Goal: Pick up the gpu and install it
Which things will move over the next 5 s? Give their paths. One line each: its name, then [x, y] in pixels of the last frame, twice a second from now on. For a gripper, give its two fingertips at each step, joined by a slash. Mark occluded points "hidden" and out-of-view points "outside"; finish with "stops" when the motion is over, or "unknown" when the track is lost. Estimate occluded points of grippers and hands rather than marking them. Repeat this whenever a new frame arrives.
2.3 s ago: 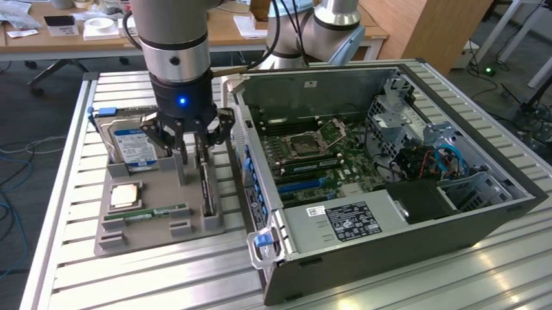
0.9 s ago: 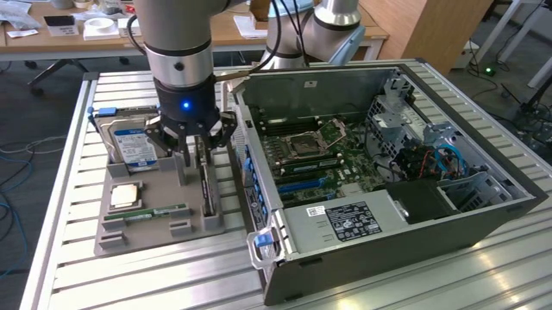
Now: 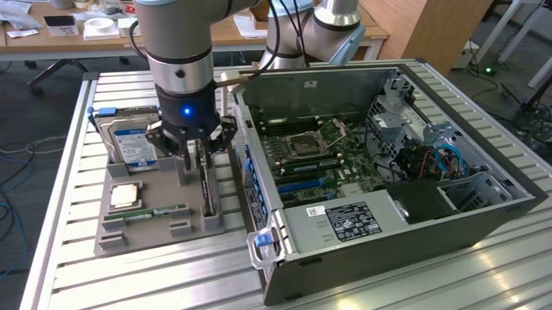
gripper: [208, 162]/[190, 164] [208, 163]/[190, 165] [208, 165]/[190, 166] [209, 167]/[191, 169] [211, 168]/[193, 169] [212, 171]/[194, 173] [213, 174]/[195, 176] stops

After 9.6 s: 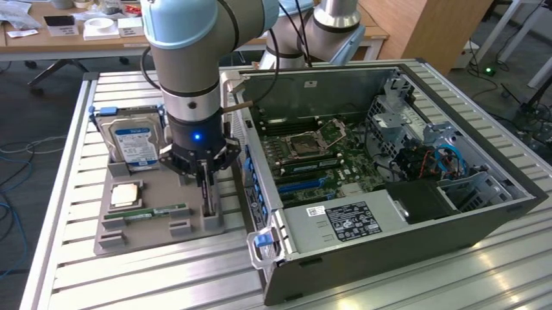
graphics card: [205, 182] [205, 182] [205, 182] [205, 182] [205, 179] [205, 176] [205, 174] [204, 171] [203, 164] [202, 156] [201, 147]
gripper: [209, 179]/[201, 180] [209, 179]/[201, 180] [209, 179]/[201, 180] [209, 179]/[201, 180] [209, 178]/[201, 179] [209, 176]/[200, 177] [209, 173]/[200, 174] [208, 167]/[199, 168] [208, 160]/[198, 162] [207, 152]/[197, 153] [206, 143]/[196, 145]

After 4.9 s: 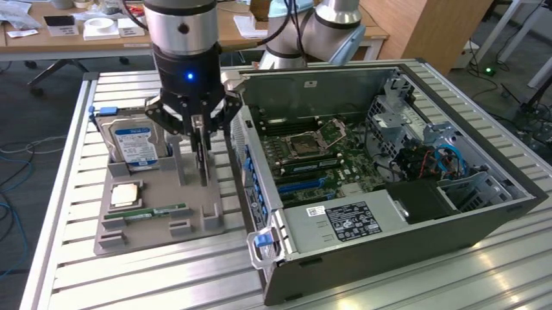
graphics card: [201, 149] [200, 139] [199, 129] [198, 118] [197, 109] [196, 102] [196, 100] [195, 98] [195, 96] [197, 94] [206, 93]
gripper: [206, 145]/[196, 146] [205, 136]/[195, 137] [204, 127]/[193, 128] [203, 116]/[192, 117] [203, 107]/[191, 108] [202, 101]/[190, 101] [202, 97]/[190, 98] [202, 96]/[189, 96] [201, 94]/[189, 95] [202, 94]/[189, 95] [207, 94]/[194, 94]

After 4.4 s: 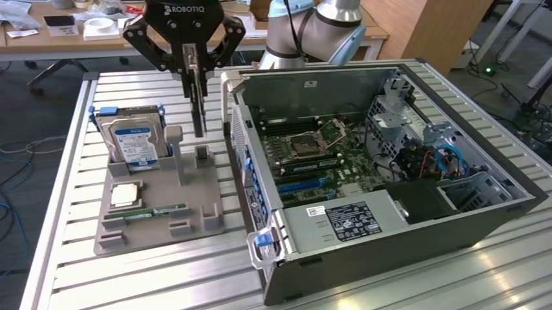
graphics card: [195, 94] [204, 93] [213, 92] [223, 92] [232, 91] [243, 90] [255, 89] [267, 88] [279, 86] [290, 85] [302, 85]
gripper: [202, 94]/[189, 95] [205, 94]/[193, 94] [213, 93]/[201, 94] [224, 92]/[212, 93] [235, 91]/[223, 91] [245, 90]/[234, 90] [257, 89]/[245, 89] [268, 87]/[257, 88] [279, 86]/[268, 87] [290, 85]/[279, 86] [300, 84]/[290, 85]

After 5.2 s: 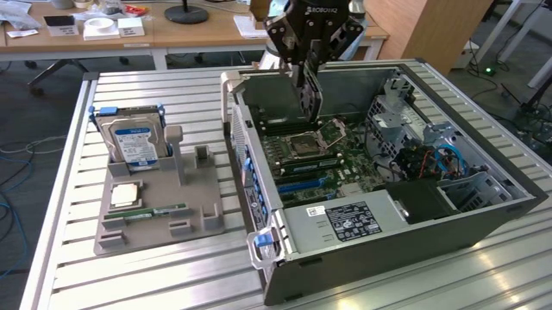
graphics card: [307, 84] [317, 83] [328, 83] [338, 82] [348, 81] [357, 80] [366, 79] [376, 77] [386, 76] [393, 75] [396, 75]
gripper: [305, 84]/[295, 85] [316, 83]/[306, 84] [326, 82]/[316, 83] [336, 81]/[327, 82] [347, 81]/[337, 81] [357, 80]/[348, 80] [367, 79]/[358, 80] [378, 78]/[369, 79] [388, 78]/[379, 78] [397, 77]/[389, 77] [397, 77]/[389, 77]

